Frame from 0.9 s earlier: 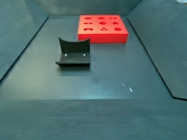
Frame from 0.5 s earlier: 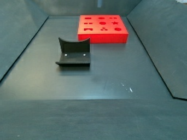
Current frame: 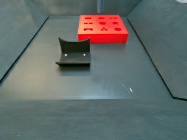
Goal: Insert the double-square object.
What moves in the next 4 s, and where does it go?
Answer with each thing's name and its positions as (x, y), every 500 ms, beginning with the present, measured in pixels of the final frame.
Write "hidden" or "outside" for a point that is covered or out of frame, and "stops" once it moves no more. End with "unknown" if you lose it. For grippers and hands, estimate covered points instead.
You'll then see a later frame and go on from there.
blue-gray double-square peg: (100, 6) (100, 6) (98, 7) (96, 8) (93, 9) (87, 11) (86, 10) (87, 10) (88, 11)

